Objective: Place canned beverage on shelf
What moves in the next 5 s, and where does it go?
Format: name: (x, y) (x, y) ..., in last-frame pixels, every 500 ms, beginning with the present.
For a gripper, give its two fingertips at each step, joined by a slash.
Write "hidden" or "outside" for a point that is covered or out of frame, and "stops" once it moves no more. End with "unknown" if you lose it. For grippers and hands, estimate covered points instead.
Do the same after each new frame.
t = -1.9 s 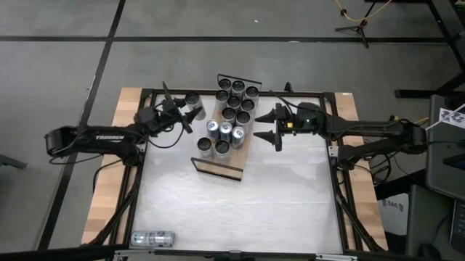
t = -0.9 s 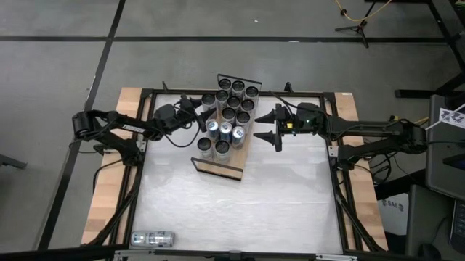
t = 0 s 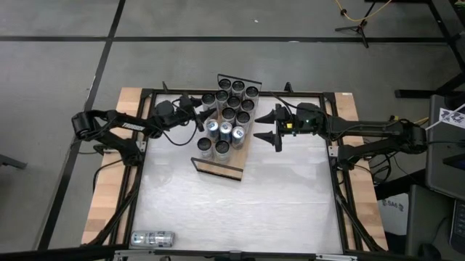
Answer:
silver beverage can: (209, 107) (209, 108) (209, 109) (210, 111) (212, 112) (215, 113) stops
robot's left gripper: (211, 99)/(215, 107) (211, 101)/(213, 110) (210, 102)/(212, 111) (212, 103)/(213, 113) (214, 106)/(215, 115) (218, 105)/(219, 114) (220, 107)/(221, 116) (220, 106)/(222, 117) (220, 106)/(222, 117) (218, 100)/(220, 112) (218, 99)/(220, 110)

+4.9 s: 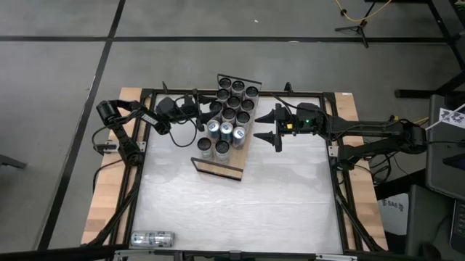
robot's left gripper: (218, 99)/(220, 111) (215, 95)/(217, 106) (210, 87)/(214, 98) (204, 91)/(208, 98) (209, 101)/(212, 107) (210, 103)/(213, 109) (210, 104)/(213, 109) (206, 96)/(208, 102) (199, 106)/(201, 113) (199, 129)/(199, 138) (183, 184)/(183, 190)

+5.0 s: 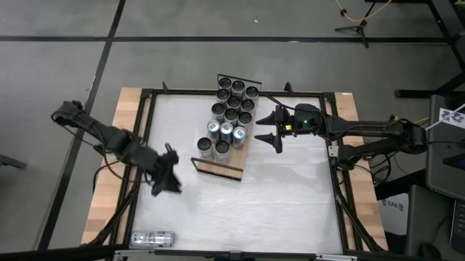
silver can with blue band: (153, 239) (153, 239) (153, 239) (153, 239) (160, 225) (164, 212) (164, 201) (164, 194) stops
robot's left gripper: (183, 184)/(183, 190) (143, 235)/(148, 240) (141, 247)/(147, 252) (144, 245)/(150, 251) (158, 237)/(164, 242) (173, 224)/(178, 230) (178, 211)/(180, 218) (173, 204)/(176, 212) (168, 197)/(173, 211) (165, 184)/(169, 199) (159, 186)/(162, 201)

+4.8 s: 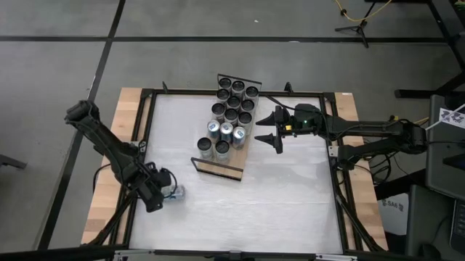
silver can with blue band: (164, 193) (164, 195) (164, 197) (166, 191) (169, 180) (174, 173) (173, 169) (171, 163) (169, 148) (169, 139) (172, 142)
robot's left gripper: (159, 184)/(162, 199) (159, 189)/(161, 205) (158, 191)/(160, 206) (156, 191)/(159, 202) (160, 173)/(161, 184) (170, 161)/(165, 172) (180, 159)/(172, 166) (171, 152)/(162, 157) (171, 134)/(162, 138) (168, 127)/(160, 132) (175, 134)/(167, 136)

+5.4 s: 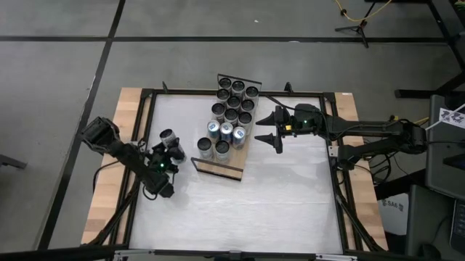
silver can with blue band: (173, 146) (174, 149) (176, 154) (178, 163) (179, 177) (188, 183) (205, 176) (220, 185) (232, 183) (239, 175) (244, 167)
robot's left gripper: (178, 138)/(170, 138) (179, 140)/(171, 141) (181, 146)/(174, 145) (183, 153)/(176, 153) (181, 168)/(175, 167) (192, 176)/(189, 173) (208, 164)/(205, 164) (222, 172)/(219, 174) (238, 172)/(235, 174) (245, 161)/(242, 163) (251, 154)/(248, 156)
robot's right gripper: (255, 137)/(256, 124) (255, 137)/(256, 124) (255, 141)/(255, 129) (255, 138)/(253, 126) (255, 146)/(252, 137) (255, 162)/(253, 154) (246, 170)/(245, 164) (244, 171)/(243, 165) (245, 172)/(244, 168) stops

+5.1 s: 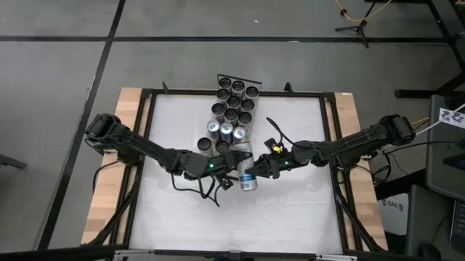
silver can with blue band: (246, 166) (247, 159) (247, 159) (246, 160) (247, 162) (255, 150) (276, 131) (299, 110) (304, 120) (301, 124) (298, 127)
robot's left gripper: (252, 153)/(249, 156) (254, 148)/(250, 150) (254, 147)/(250, 149) (253, 148)/(249, 152) (248, 154)/(243, 155) (241, 162)/(237, 162) (230, 137)/(230, 144) (227, 119)/(229, 128) (206, 96)/(214, 109) (182, 85)/(196, 97) (184, 86)/(196, 99)
robot's right gripper: (245, 173)/(244, 170) (243, 174)/(242, 171) (242, 174)/(242, 171) (243, 175)/(242, 171) (244, 177)/(243, 174) (249, 169)/(246, 164) (272, 132)/(277, 124) (289, 114)/(300, 109) (293, 120)/(304, 118) (290, 124)/(302, 122) (288, 127)/(299, 125)

